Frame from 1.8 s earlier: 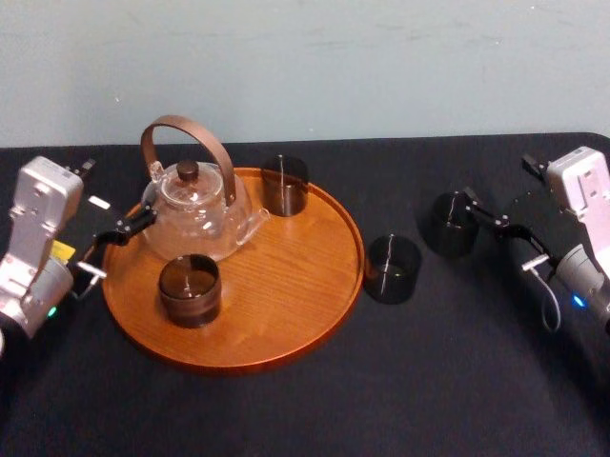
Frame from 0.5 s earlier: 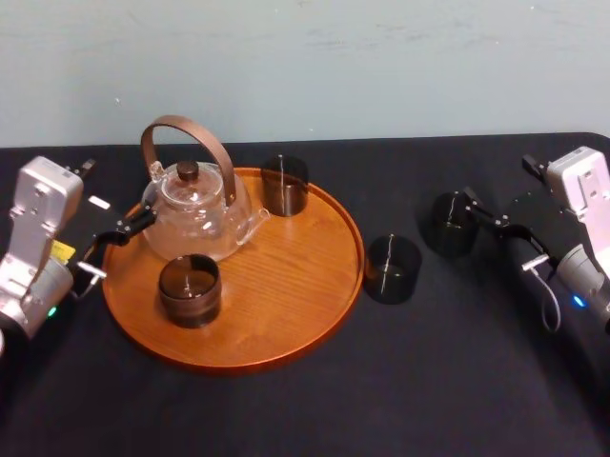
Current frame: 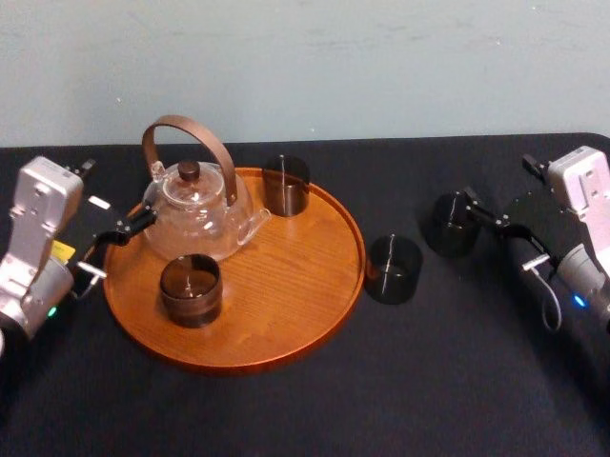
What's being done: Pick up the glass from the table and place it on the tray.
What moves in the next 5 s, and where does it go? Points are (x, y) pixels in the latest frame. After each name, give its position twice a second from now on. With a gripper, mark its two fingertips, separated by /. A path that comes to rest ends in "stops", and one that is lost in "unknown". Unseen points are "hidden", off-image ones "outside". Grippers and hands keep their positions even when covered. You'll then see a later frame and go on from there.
robot's right gripper: (470, 184)/(525, 156) (451, 212)/(505, 180) (426, 256)/(477, 222) (406, 275)/(452, 245) (392, 274)/(437, 245) (379, 275)/(422, 246) (374, 275)/(416, 246) (366, 268)/(407, 240) (361, 267)/(403, 239) stops

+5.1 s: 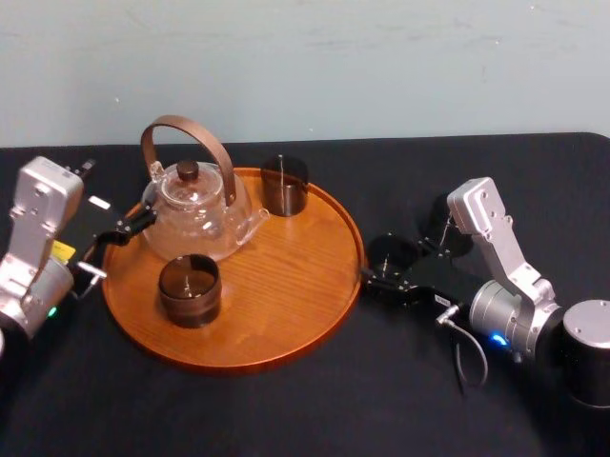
smoky glass cup: (392, 268) (389, 260) (348, 266) (314, 272) (297, 279) (291, 285) (289, 289) stops
robot's right gripper: (363, 265)/(401, 240) (358, 259)/(395, 231) (320, 269)/(358, 237) (283, 273)/(320, 241) (267, 281)/(304, 248) (263, 287)/(298, 255) (259, 291)/(294, 259) (258, 292)/(297, 257) (268, 279)/(307, 244) (306, 256)/(349, 221) (372, 273)/(417, 244)

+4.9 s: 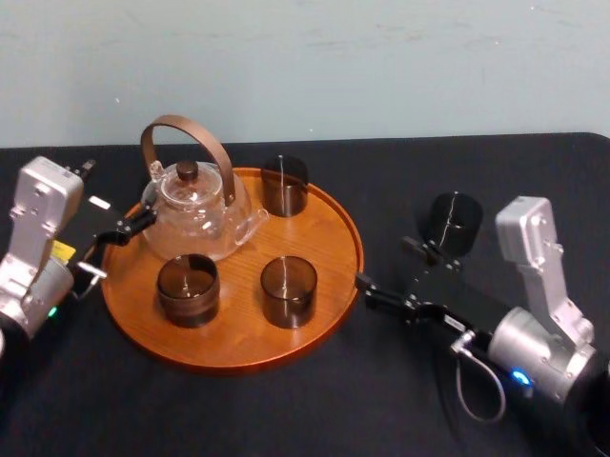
smoky glass cup: (454, 225) (454, 225) (454, 225) (454, 225) (454, 225) (454, 225) (454, 225) (454, 225) (455, 224) (452, 218) (442, 213)
robot's right gripper: (360, 270)/(404, 240) (422, 264)/(467, 242) (460, 230)/(508, 216) (462, 223)/(509, 211) (443, 222)/(489, 209) (435, 217)/(479, 204) (429, 211)/(473, 198) (429, 210)/(473, 197) (431, 209)/(471, 198) (431, 209)/(471, 198) (422, 197)/(462, 184)

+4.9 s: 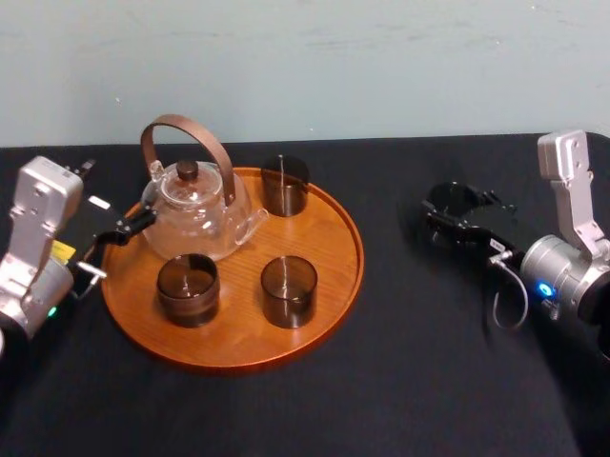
smoky glass cup: (450, 214) (409, 210) (376, 209) (356, 214) (336, 218) (332, 219) (325, 219) (324, 221) (323, 224) (322, 227) (320, 231)
robot's right gripper: (426, 200)/(466, 187) (392, 194)/(432, 178) (337, 201)/(376, 180) (312, 208)/(350, 185) (311, 209)/(348, 186) (306, 209)/(342, 188) (299, 210)/(335, 188) (298, 212)/(334, 190) (297, 217)/(333, 195) stops

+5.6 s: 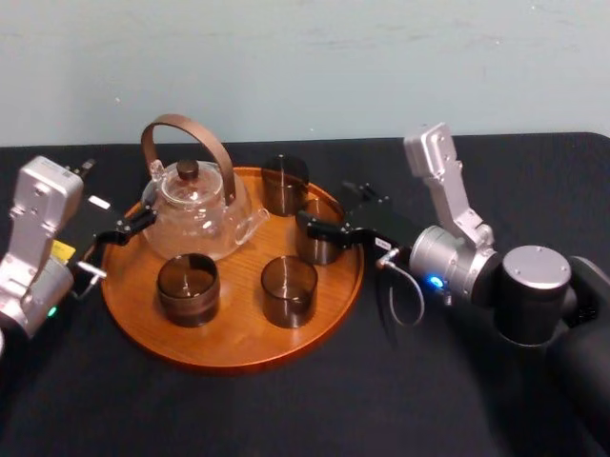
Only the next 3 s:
robot's right gripper: (302, 207)/(343, 182) (333, 186)/(376, 160) (386, 187)/(431, 164) (427, 184)/(475, 164) (447, 186)/(497, 169) stops

